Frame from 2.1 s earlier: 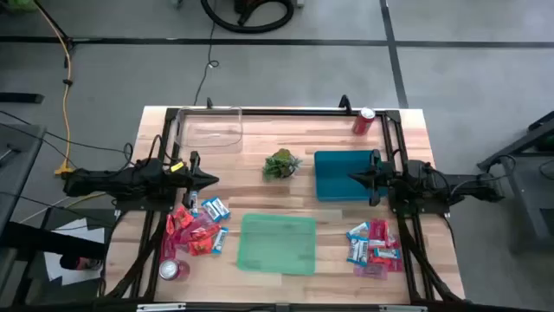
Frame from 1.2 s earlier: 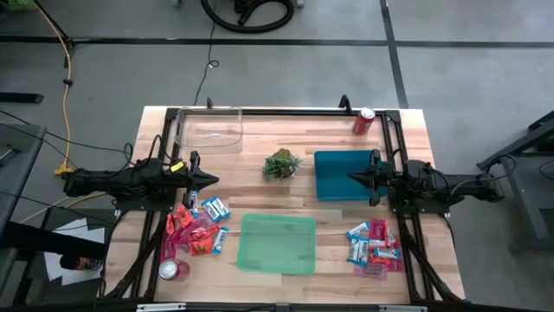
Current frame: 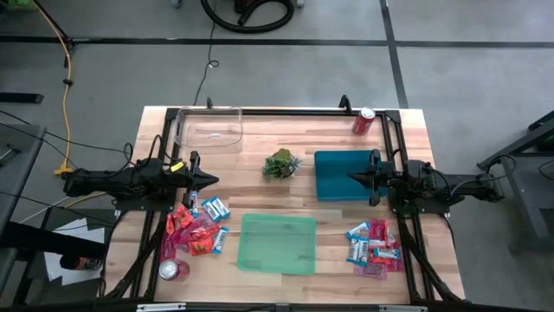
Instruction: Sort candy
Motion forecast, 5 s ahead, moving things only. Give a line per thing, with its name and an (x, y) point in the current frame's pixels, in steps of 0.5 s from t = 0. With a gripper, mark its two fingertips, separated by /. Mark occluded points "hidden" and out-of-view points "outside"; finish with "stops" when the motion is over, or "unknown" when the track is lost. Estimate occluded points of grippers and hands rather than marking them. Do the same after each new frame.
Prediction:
robot's left gripper: (219, 180)/(219, 180) (219, 180)/(219, 180) (219, 180)/(219, 180) (219, 180)/(219, 180) (219, 180)/(219, 180) (219, 180)/(219, 180) (216, 176)/(216, 176) (217, 155)/(217, 157) (216, 188)/(212, 201) (225, 201)/(220, 213) (226, 201)/(221, 213)

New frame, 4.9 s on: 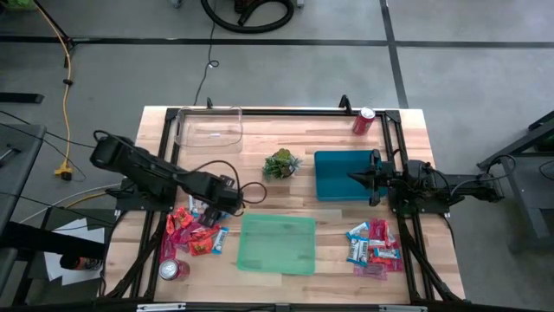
blue and white candy bar: (220, 207) hidden hidden hidden (219, 133) hidden hidden (222, 133) stops
robot's left gripper: (225, 201)/(220, 212) (228, 203)/(226, 207) (233, 138)/(233, 138) (210, 123)/(211, 124) (209, 120)/(215, 127) (246, 128)/(249, 134) (263, 147)/(263, 154) (261, 138)/(261, 146) (238, 139)/(238, 147) (233, 134)/(236, 143) (233, 134)/(236, 142)
robot's right gripper: (347, 174)/(347, 174) (347, 174)/(347, 174) (347, 174)/(347, 174) (347, 174)/(347, 174) (347, 174)/(347, 174) (347, 174)/(347, 174) (350, 170)/(350, 170) (376, 147)/(376, 147) (349, 208)/(351, 203) (361, 234)/(360, 224) (362, 233)/(360, 223)

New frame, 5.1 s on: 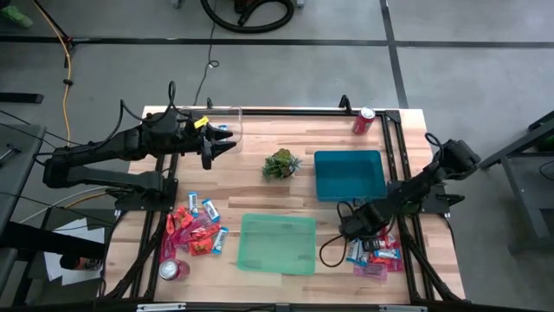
blue and white candy bar: hidden (326, 197) (293, 175) (277, 168) (274, 170) hidden hidden hidden (226, 146) stops
robot's left gripper: (233, 134)/(236, 142) (238, 131)/(242, 141) (271, 154)/(271, 167) (277, 164)/(275, 177) (277, 166)/(276, 174) (259, 147)/(259, 148) (216, 123)/(216, 123) (212, 128)/(218, 133) (212, 151)/(220, 154) (199, 188)/(211, 189) (202, 209)/(214, 209)
robot's right gripper: (361, 232)/(360, 223) (331, 197)/(332, 196) (288, 165)/(288, 165) (281, 172)/(281, 172) (279, 169)/(279, 169) (285, 158)/(288, 148) (301, 150)/(307, 139) stops

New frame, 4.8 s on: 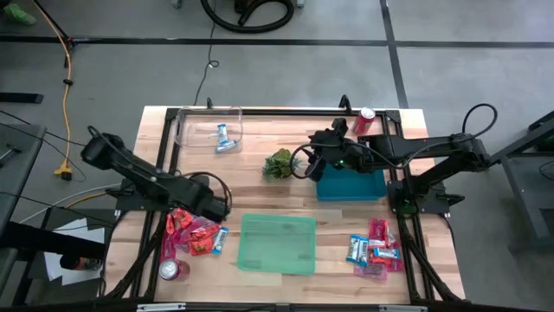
robot's left gripper: (196, 203)/(209, 205) (197, 209)/(209, 207) (204, 205)/(212, 203) (233, 163)/(233, 164) (259, 150)/(259, 150) (270, 151)/(270, 151) (269, 147)/(269, 147) (221, 117)/(221, 117) (212, 132)/(213, 133) (208, 126)/(218, 129) (237, 124)/(241, 130)
robot's right gripper: (303, 149)/(309, 139) (303, 149)/(309, 139) (303, 149)/(309, 139) (289, 154)/(294, 143) (275, 147)/(281, 143) (270, 158)/(276, 154) (272, 154)/(279, 150) (283, 142)/(290, 137) (285, 144)/(292, 138) (296, 143)/(302, 136) (344, 203)/(351, 196)

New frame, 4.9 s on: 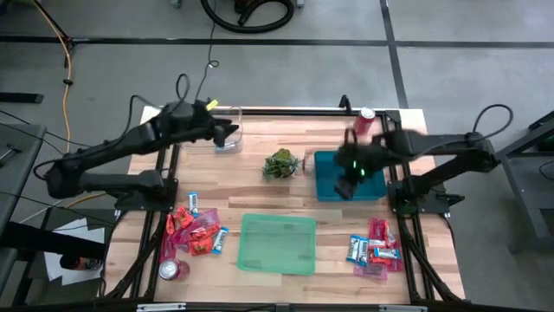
blue and white candy bar: (353, 249) (353, 249) (353, 249) (353, 249) (349, 238) (340, 212) (322, 192) (292, 181) (278, 179) (275, 178) (271, 173)
robot's left gripper: (233, 123)/(239, 127) (244, 133)/(246, 140) (244, 132)/(246, 139) (243, 130)/(246, 137) (243, 130)/(246, 137) (243, 129)/(245, 137) (263, 143)/(263, 156) (277, 172)/(275, 187) (282, 173)/(281, 188) (280, 175)/(279, 181) (279, 176)/(279, 180)
robot's right gripper: (337, 191)/(343, 183) (352, 241)/(361, 233) (348, 253)/(358, 252) (350, 247)/(361, 246) (345, 252)/(356, 251) (347, 236)/(349, 236) (312, 180)/(312, 180) (289, 184)/(289, 184) (277, 186)/(277, 185) (277, 181)/(277, 181) (277, 180)/(277, 179)

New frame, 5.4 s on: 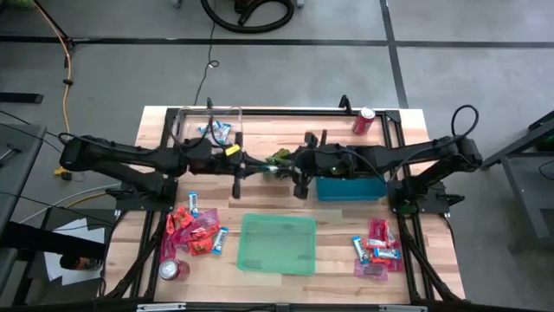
blue and white candy bar: (267, 169) hidden hidden (214, 140) (213, 141) hidden hidden hidden hidden (213, 141) (213, 141)
blue and white candy bar: (360, 250) (360, 250) (360, 250) (360, 250) (360, 250) (360, 250) (354, 238) (340, 208) (313, 178) (284, 160) (280, 161)
robot's left gripper: (268, 165)/(268, 165) (219, 111)/(219, 111) (217, 121)/(220, 123) (214, 122)/(224, 123) (237, 125)/(243, 128) (246, 127)/(250, 134) (246, 127)/(250, 134) (246, 126)/(250, 133) (261, 139)/(262, 151) (279, 159)/(277, 173) (280, 159)/(279, 173)
robot's right gripper: (279, 169)/(281, 158) (296, 165)/(301, 151) (326, 165)/(332, 153) (347, 165)/(355, 153) (353, 233)/(362, 227) (349, 249)/(360, 244) (353, 250)/(364, 245) (353, 232)/(354, 231) (305, 169)/(305, 169) (281, 161)/(281, 160) (275, 161)/(275, 161)

